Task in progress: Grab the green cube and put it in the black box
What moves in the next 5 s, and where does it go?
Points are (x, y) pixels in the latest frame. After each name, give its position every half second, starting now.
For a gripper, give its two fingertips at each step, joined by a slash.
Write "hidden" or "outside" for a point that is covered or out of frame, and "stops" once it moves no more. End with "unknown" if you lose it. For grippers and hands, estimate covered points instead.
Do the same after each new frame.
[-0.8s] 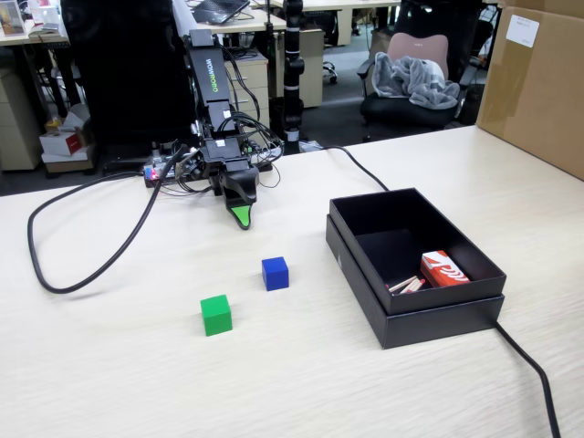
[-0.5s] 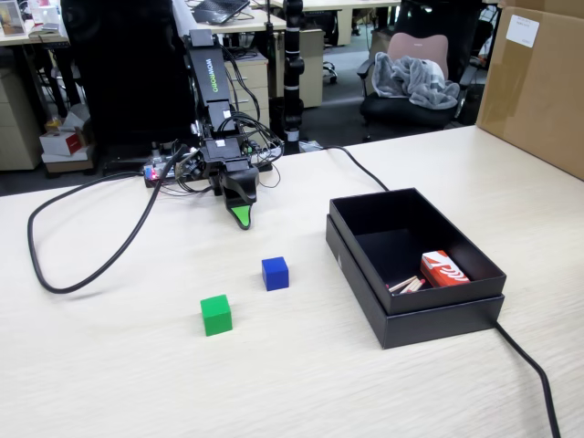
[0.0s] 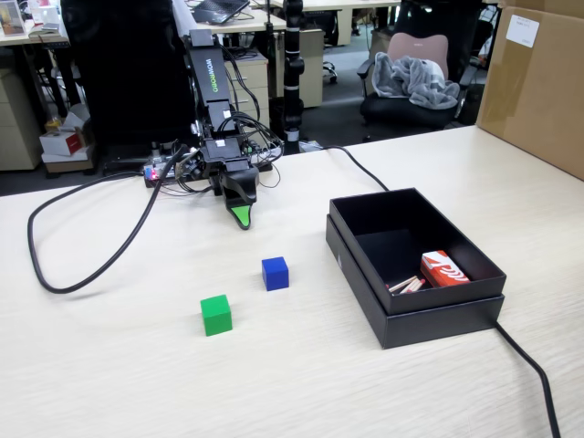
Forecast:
green cube: (216, 315) (216, 315) (216, 315) (216, 315) (216, 315) (216, 315) (216, 315) (216, 315) (225, 305) (269, 258) (313, 210)
black robot gripper: (245, 227)/(250, 203) (245, 227)/(250, 203) (241, 218)/(247, 200) (237, 210)/(243, 198) (227, 214)/(235, 209) (209, 236)/(221, 240) (206, 277)/(215, 293) (209, 303)/(214, 327) (218, 303)/(223, 327) (259, 261)/(270, 276) (300, 219)/(318, 225)

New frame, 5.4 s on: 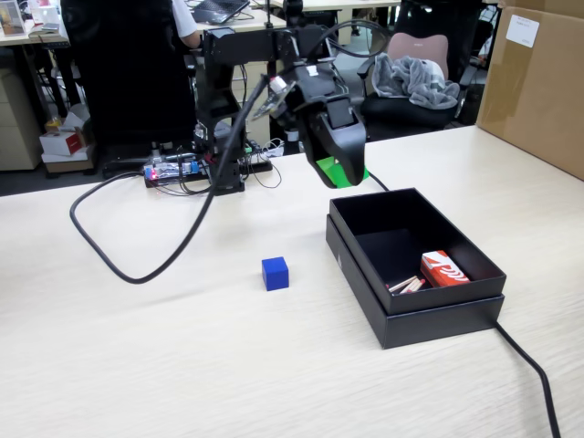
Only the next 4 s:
green cube: (348, 172) (372, 220) (382, 241) stops
black robot gripper: (333, 186)/(356, 183) (366, 234)/(388, 231) (359, 228)/(381, 216) (326, 188)/(349, 160) (282, 167)/(297, 130) (243, 192)/(245, 160) (237, 224)/(240, 198) stops

